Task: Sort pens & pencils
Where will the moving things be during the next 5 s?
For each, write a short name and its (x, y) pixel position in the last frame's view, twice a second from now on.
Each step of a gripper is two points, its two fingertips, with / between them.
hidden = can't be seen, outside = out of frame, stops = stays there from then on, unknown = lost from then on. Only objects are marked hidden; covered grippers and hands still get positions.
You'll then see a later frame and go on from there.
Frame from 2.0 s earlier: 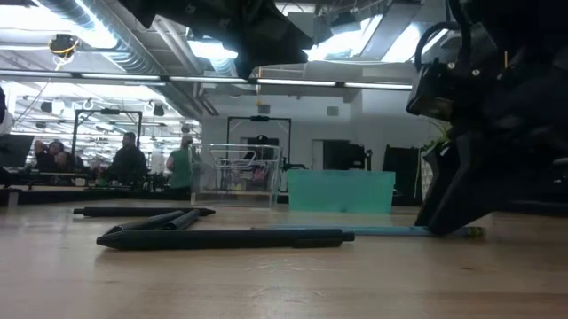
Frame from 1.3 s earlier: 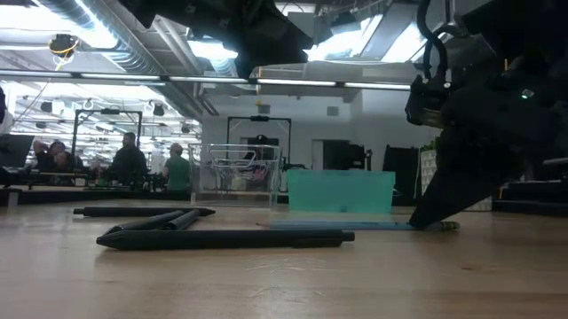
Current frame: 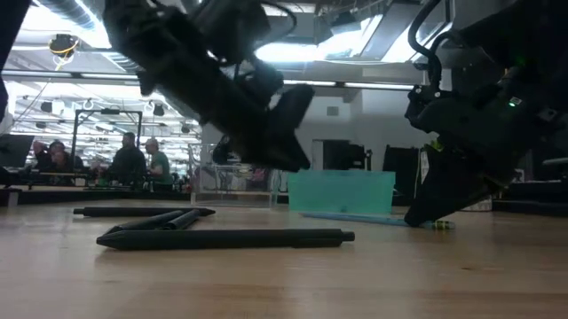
light blue pencil: (376, 220) (376, 220) (376, 220) (376, 220) (378, 216) (384, 202) (384, 202) (384, 202) (384, 202) (383, 202) (375, 183)
robot's left gripper: (302, 167)/(310, 165) (308, 189)/(308, 189) (312, 187)/(313, 187) (311, 190)/(311, 190) (309, 202)/(309, 202) (314, 218)/(314, 218) (312, 221)/(312, 221) (313, 221)/(313, 221) (313, 221)/(313, 221) (313, 222)/(313, 222) (324, 162)/(329, 160)
robot's right gripper: (413, 243)/(416, 243) (410, 241)/(414, 241) (398, 205)/(404, 208) (394, 121)/(399, 129) (392, 100)/(395, 110) (397, 102)/(399, 112) (446, 136)/(440, 145) (434, 189)/(429, 193) (424, 211)/(421, 210) (427, 217)/(427, 217) (432, 220)/(432, 220)

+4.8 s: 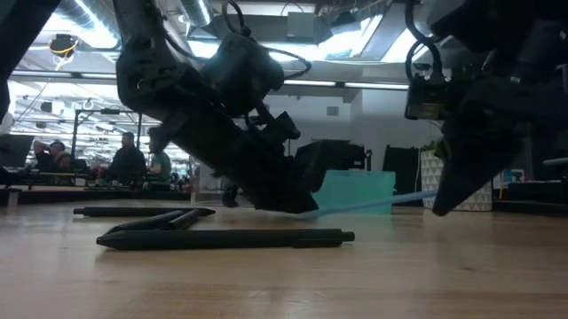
light blue pencil: (380, 202) (367, 153) (355, 158) (345, 162) hidden hidden hidden hidden hidden hidden hidden
robot's left gripper: (316, 213)/(318, 212) (296, 88)/(303, 84) (288, 76)/(295, 71) (288, 80)/(294, 75) (288, 79)/(294, 75) (288, 79)/(294, 75) (293, 77)/(299, 72) (242, 81)/(248, 75) (194, 150)/(201, 147) (156, 195)/(162, 199) (136, 217)/(140, 220)
robot's right gripper: (434, 221)/(434, 221) (398, 175)/(398, 175) (365, 156)/(366, 156) (349, 159)/(357, 162) (327, 132)/(337, 138) (308, 92)/(317, 100) (308, 77)/(310, 89) (341, 96)/(337, 109) (346, 94)/(340, 108) stops

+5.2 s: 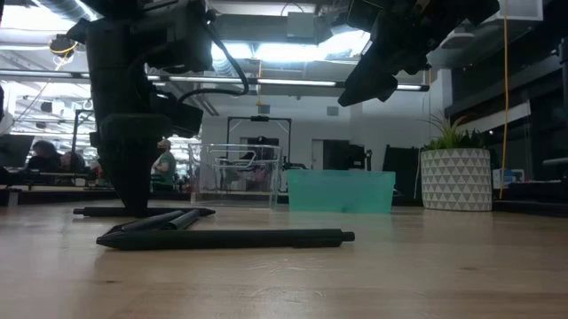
black pen: (144, 212) (147, 199) (152, 178) (209, 113) (226, 117) (234, 141) (237, 155) (238, 160) (237, 188) (236, 201) (236, 201)
robot's left gripper: (132, 219)/(135, 223) (136, 223)/(137, 223) (151, 192)/(153, 191) (204, 114)/(205, 112) (231, 112)/(232, 111) (238, 143)/(239, 142) (247, 157)/(248, 157) (246, 161)/(250, 159) (253, 135)/(260, 130) (249, 98)/(255, 90) (231, 123)/(242, 116)
robot's right gripper: (346, 95)/(341, 108) (346, 94)/(340, 108) (346, 95)/(340, 108) (346, 95)/(340, 108) (346, 95)/(341, 109) (349, 99)/(343, 112) (345, 102)/(341, 114) (346, 103)/(342, 114) (346, 104)/(342, 115) (348, 105)/(344, 117) (353, 111)/(349, 122)

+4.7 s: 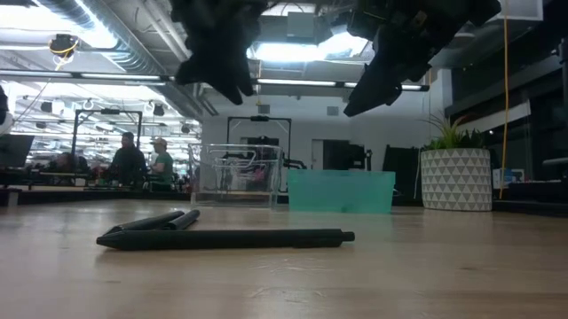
black pen: (144, 223) (144, 223) (144, 223) (144, 223) (133, 224) (116, 225) (110, 225) (102, 224) (93, 223) (87, 222) (87, 222)
black pen: (180, 222) (180, 222) (180, 222) (180, 222) (173, 222) (162, 222) (157, 222) (150, 222) stops
robot's left gripper: (242, 104)/(250, 96) (215, 154)/(229, 149) (181, 187)/(199, 184) (161, 209)/(181, 207) (151, 224)/(171, 223) (138, 219)/(157, 219) (132, 215)/(150, 216) (130, 212)/(148, 214) (120, 219)/(137, 222) (139, 219)/(155, 222) (129, 235)/(145, 239)

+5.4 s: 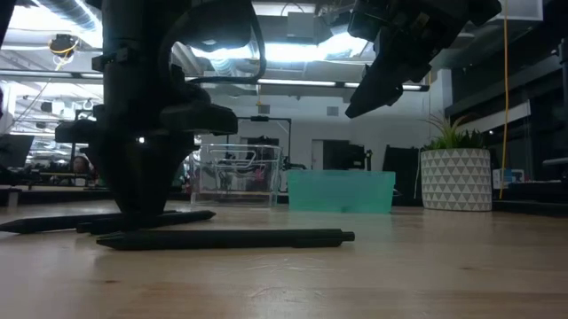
black pen: (87, 222) (91, 222) (96, 206) (171, 104) (233, 99) (234, 137) (236, 164) (237, 191) (238, 201) stops
robot's left gripper: (131, 235)/(147, 239) (137, 236)/(142, 237) (139, 213)/(141, 213) (190, 110)/(192, 109) (252, 91)/(254, 90) (245, 134)/(246, 133) (246, 153)/(251, 151) (263, 138)/(272, 130) (262, 109)/(271, 98) (220, 143)/(235, 136) (197, 188)/(213, 186)

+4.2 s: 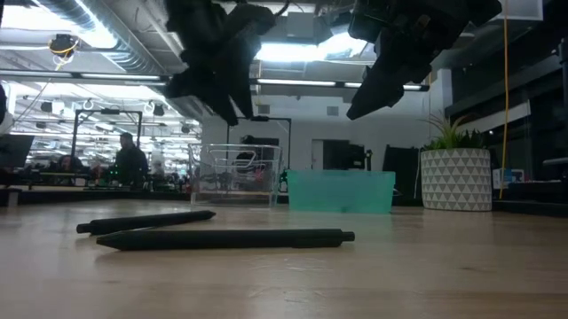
black pen: (146, 222) (146, 222) (146, 222) (146, 222) (146, 222) (142, 222) (164, 164) (186, 121) (205, 135) (224, 149) (231, 182)
robot's left gripper: (240, 123)/(251, 115) (209, 162)/(224, 157) (189, 189)/(204, 187) (180, 209)/(196, 210) (170, 230)/(187, 232) (171, 234)/(177, 235) (175, 225)/(177, 225) (219, 112)/(221, 112) (243, 119)/(245, 119) (245, 151)/(246, 150) (243, 151)/(249, 149)
robot's right gripper: (354, 112)/(349, 122) (353, 111)/(348, 121) (352, 110)/(348, 121) (349, 106)/(344, 117) (348, 106)/(344, 118) (343, 122)/(347, 130) (347, 120)/(349, 130) stops

